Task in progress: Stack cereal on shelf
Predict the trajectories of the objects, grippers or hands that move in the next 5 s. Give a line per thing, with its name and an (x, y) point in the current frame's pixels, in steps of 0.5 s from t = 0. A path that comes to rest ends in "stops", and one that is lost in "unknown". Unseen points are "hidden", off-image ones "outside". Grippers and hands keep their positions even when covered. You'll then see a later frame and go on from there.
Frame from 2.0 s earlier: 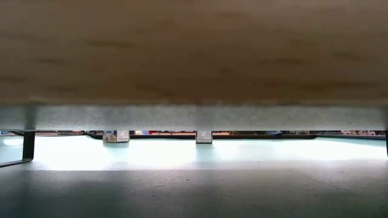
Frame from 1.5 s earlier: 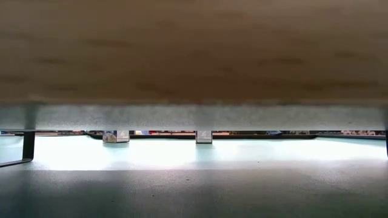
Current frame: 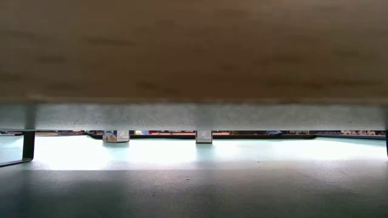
small cereal box: (204, 121) (204, 121) (204, 121) (204, 121) (199, 119) (194, 116) hidden hidden hidden hidden hidden

